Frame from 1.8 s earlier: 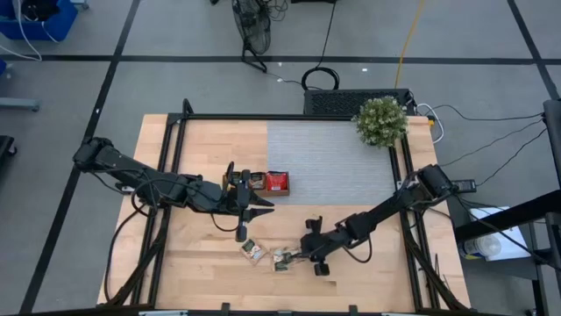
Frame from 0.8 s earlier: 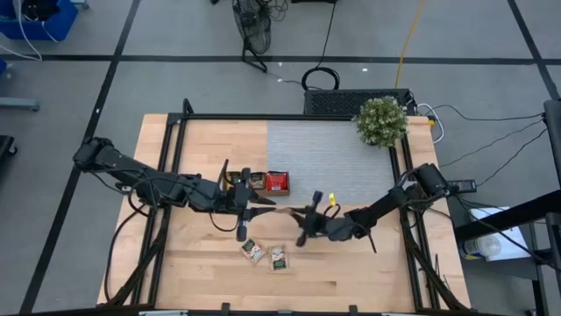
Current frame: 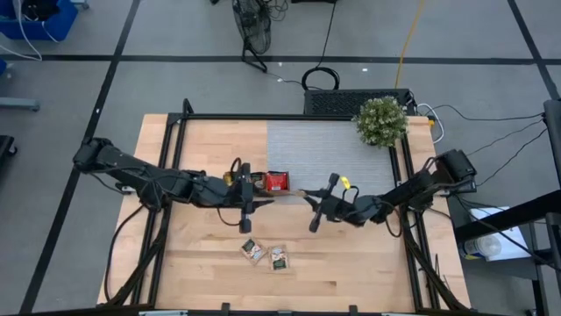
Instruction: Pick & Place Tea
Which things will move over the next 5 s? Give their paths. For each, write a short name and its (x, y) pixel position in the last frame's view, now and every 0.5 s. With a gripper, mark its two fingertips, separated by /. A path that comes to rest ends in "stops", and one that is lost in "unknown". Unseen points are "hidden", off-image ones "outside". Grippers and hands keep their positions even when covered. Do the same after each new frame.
beige tea packet: (298, 193) (297, 194) (296, 196) (296, 195) (289, 188) (269, 181) (259, 182) hidden (258, 183) stops
robot's left gripper: (276, 196)/(276, 200) (283, 181)/(284, 185) (286, 186)/(288, 199) (288, 188)/(289, 201) (289, 193)/(289, 194) (257, 178)/(257, 178) (251, 178)/(251, 178) (255, 182)/(255, 183) (254, 172)/(256, 180) (263, 162)/(266, 171) (265, 170)/(267, 179)
robot's right gripper: (297, 191)/(297, 191) (296, 191)/(296, 191) (295, 194)/(295, 194) (296, 193)/(296, 193) (295, 193)/(295, 193) (294, 198)/(296, 194) (294, 198)/(296, 193) (294, 198)/(296, 194) (293, 206)/(294, 201) (295, 256)/(290, 243) (294, 276)/(285, 265)

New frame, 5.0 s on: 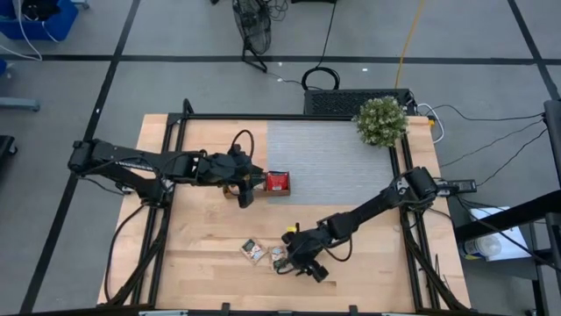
beige tea packet: (258, 183) (258, 183) (258, 183) (258, 183) (258, 183) (258, 185) (259, 193) (259, 195) (259, 195) (259, 195) hidden
beige tea packet: (279, 258) (280, 257) (289, 238) (293, 215) (290, 211) (289, 220) (291, 247) (291, 253) (290, 252) (289, 252) (287, 226)
wooden tea box with red and yellow packets: (256, 184) (256, 184) (256, 184) (256, 184) (256, 184) (257, 188) (259, 197) stops
grey placemat: (333, 162) (333, 162) (333, 162) (333, 162) (333, 162) (332, 170) (329, 179) stops
robot's right gripper: (294, 276)/(285, 265) (280, 271)/(276, 265) (296, 247)/(295, 247) (287, 217)/(287, 217) (287, 211)/(287, 211) (297, 205)/(297, 205) (294, 230)/(294, 230) (299, 253)/(296, 247) (298, 257)/(291, 244) (294, 249)/(294, 248) (280, 224)/(280, 224)

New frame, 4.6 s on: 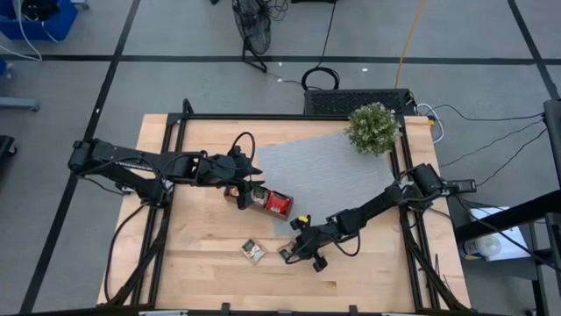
beige tea packet: (288, 252) (287, 220) (285, 188) (283, 175) (269, 185) (258, 193) hidden hidden hidden hidden hidden
robot's left gripper: (264, 172)/(266, 181) (264, 172)/(267, 181) (274, 172)/(277, 180) (275, 171)/(280, 179) (269, 176)/(269, 176) (252, 199)/(252, 199) (251, 197)/(251, 197) (252, 195)/(252, 195) (255, 189)/(254, 191) stops
robot's right gripper: (293, 249)/(293, 249) (284, 205)/(284, 205) (287, 177)/(287, 177) (284, 178)/(284, 178) (283, 185)/(283, 185) (285, 210)/(285, 209) stops

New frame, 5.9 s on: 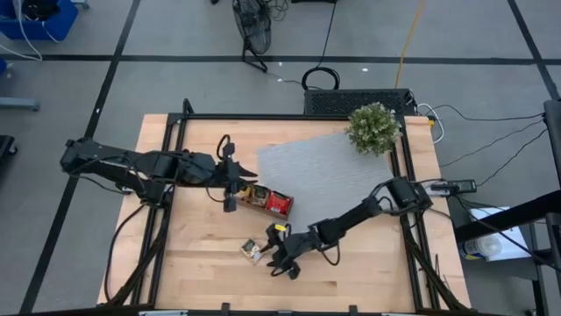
beige tea packet: (253, 251) (253, 251) (253, 251) (253, 251) (253, 251) (252, 244) (262, 217) (277, 181) (280, 177) (280, 180) (261, 188)
robot's left gripper: (259, 176)/(259, 180) (262, 175)/(262, 180) (262, 175)/(262, 180) (262, 171)/(262, 176) (262, 166)/(263, 171) (262, 166)/(263, 171) (262, 170)/(263, 174) (264, 176)/(265, 179) (273, 171)/(276, 179) (276, 171)/(278, 175) (265, 175)/(265, 175)
robot's right gripper: (265, 264)/(259, 252) (263, 257)/(257, 246) (269, 251)/(263, 241) (264, 258)/(258, 248) (263, 255)/(258, 246) (263, 245)/(263, 245) (265, 216)/(265, 216) (284, 183)/(284, 183) (286, 182)/(286, 182) (286, 183)/(286, 183) (285, 198)/(285, 197)

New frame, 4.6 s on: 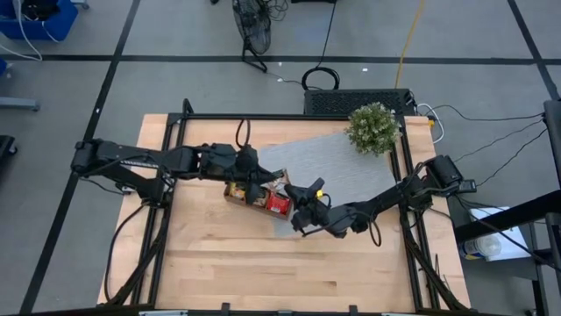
beige tea packet: (280, 181) (257, 190) stops
robot's left gripper: (277, 175)/(277, 176) (259, 181)/(259, 181) (255, 194)/(255, 194) (255, 195)/(255, 195) (255, 196)/(255, 196) (258, 197)/(257, 199) (263, 188)/(262, 195) (227, 181)/(224, 191) (196, 170)/(194, 180) (213, 173)/(212, 182) (220, 171)/(221, 179)
robot's right gripper: (285, 184)/(285, 184) (285, 204)/(285, 203) (283, 212)/(284, 211) (284, 212)/(284, 211) (284, 212)/(284, 211) (283, 211)/(283, 210) (283, 211)/(284, 210) (312, 196)/(312, 196) (345, 182)/(345, 182) stops

